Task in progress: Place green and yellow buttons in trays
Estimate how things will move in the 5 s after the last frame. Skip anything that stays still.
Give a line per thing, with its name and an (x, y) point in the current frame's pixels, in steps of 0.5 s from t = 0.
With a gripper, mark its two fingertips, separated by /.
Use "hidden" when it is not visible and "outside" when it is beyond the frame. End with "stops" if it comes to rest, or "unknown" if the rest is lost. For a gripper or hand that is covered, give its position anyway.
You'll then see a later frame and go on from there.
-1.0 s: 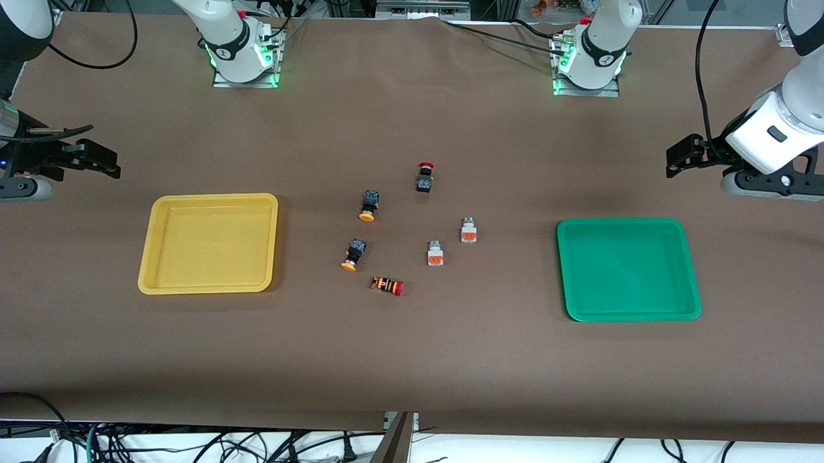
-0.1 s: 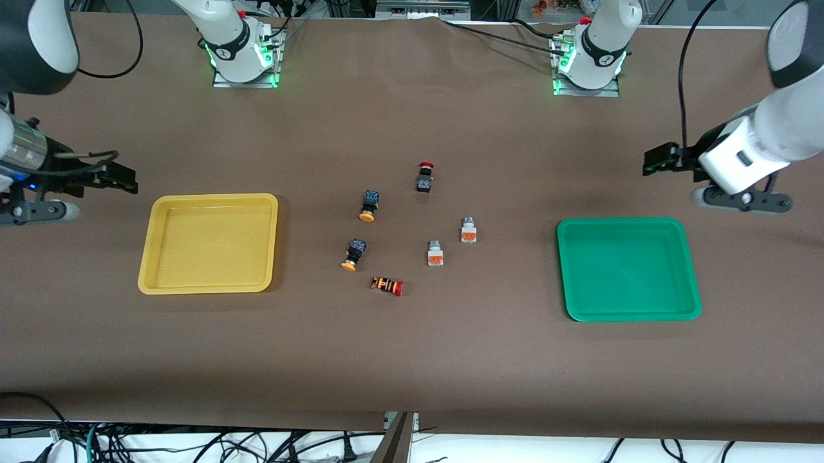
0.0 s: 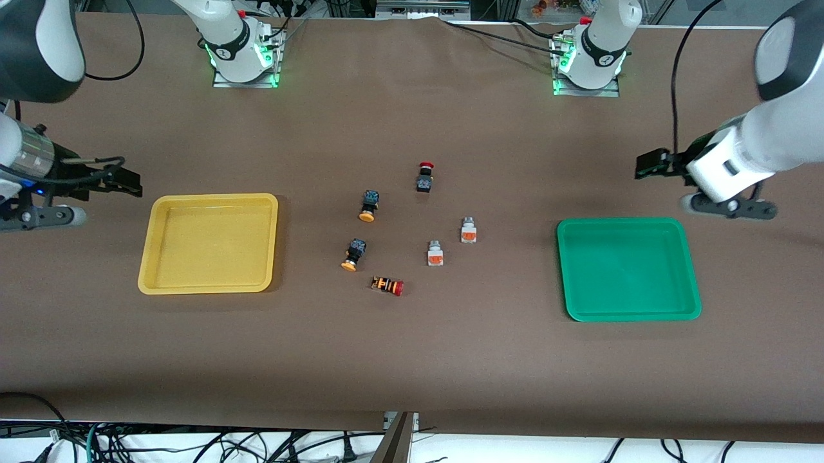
yellow-capped black button: (369, 206) (369, 206) (369, 206) (369, 206) (369, 206) (368, 207) (335, 227) (217, 243) (205, 244) (193, 244) (192, 244)
white and orange button: (469, 230) (469, 230) (469, 230) hidden hidden hidden hidden hidden hidden (600, 262) (600, 262)
robot's left gripper: (636, 175)/(681, 181) (533, 215)/(572, 222) (470, 226)/(504, 233) (457, 229)/(489, 235) (462, 232)/(479, 235) (494, 229)/(509, 232) (575, 243)/(590, 250) (595, 257)/(609, 265) (577, 256)/(607, 275) (505, 247)/(541, 260) (430, 254)/(466, 258)
robot's right gripper: (91, 197)/(140, 194) (173, 221)/(215, 220) (293, 210)/(332, 215) (341, 206)/(375, 212) (352, 204)/(383, 210) (363, 207)/(382, 210) (331, 222)/(345, 224) (207, 248)/(223, 247) (177, 246)/(192, 246) (172, 252)/(203, 251) (226, 253)/(262, 255)

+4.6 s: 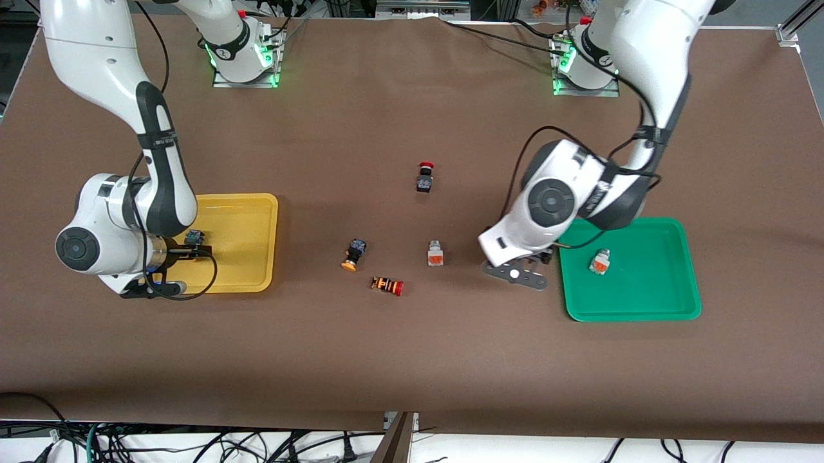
yellow-capped black button: (354, 255) (354, 255) (354, 255) (353, 255) (346, 256) (332, 257) (241, 258) (225, 243) stops
white and orange button: (435, 253) hidden hidden hidden hidden hidden hidden (645, 277) stops
robot's left gripper: (493, 247)/(530, 258) (424, 255)/(459, 259) (422, 259)/(453, 263) (434, 260)/(449, 262) (501, 264)/(517, 267) (598, 278)/(615, 284) (632, 277)/(647, 283) (636, 267)/(673, 284) (659, 217)/(706, 233) (668, 172)/(721, 182) (670, 175)/(721, 182)
robot's right gripper: (172, 255)/(206, 253) (241, 249)/(276, 254) (304, 244)/(336, 255) (337, 243)/(366, 257) (349, 245)/(368, 254) (331, 251)/(345, 255) (234, 248)/(250, 249) (217, 234)/(232, 234) (214, 235)/(239, 236) (201, 248)/(239, 247) (172, 242)/(213, 239)

